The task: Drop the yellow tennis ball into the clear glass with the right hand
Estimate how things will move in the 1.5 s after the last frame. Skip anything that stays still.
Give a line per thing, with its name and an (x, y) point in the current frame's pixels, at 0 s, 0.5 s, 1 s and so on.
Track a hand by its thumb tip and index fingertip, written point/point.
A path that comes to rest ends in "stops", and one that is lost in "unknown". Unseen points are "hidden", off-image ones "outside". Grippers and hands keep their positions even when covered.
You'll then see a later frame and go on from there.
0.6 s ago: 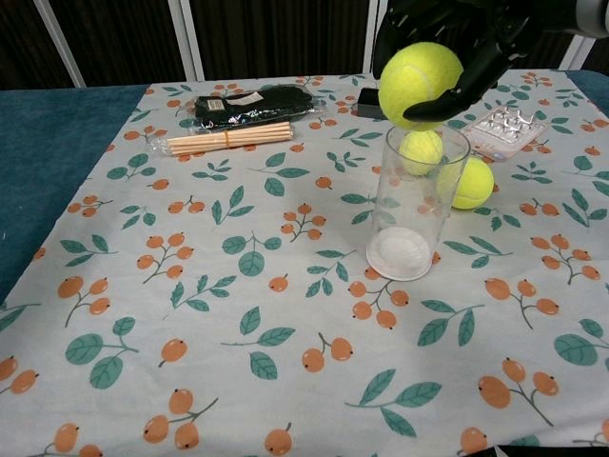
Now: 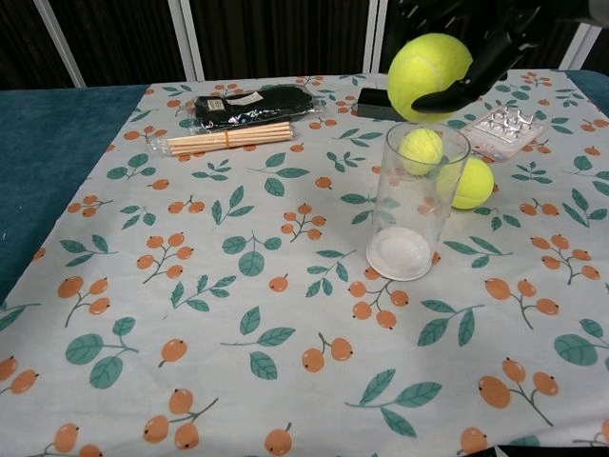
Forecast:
yellow tennis ball: (430, 78) (435, 89) (412, 190) (407, 233)
black five-fingered robot hand: (414, 106)/(386, 68) (419, 117)/(390, 77) (419, 135)/(370, 47) (458, 108)/(411, 16)

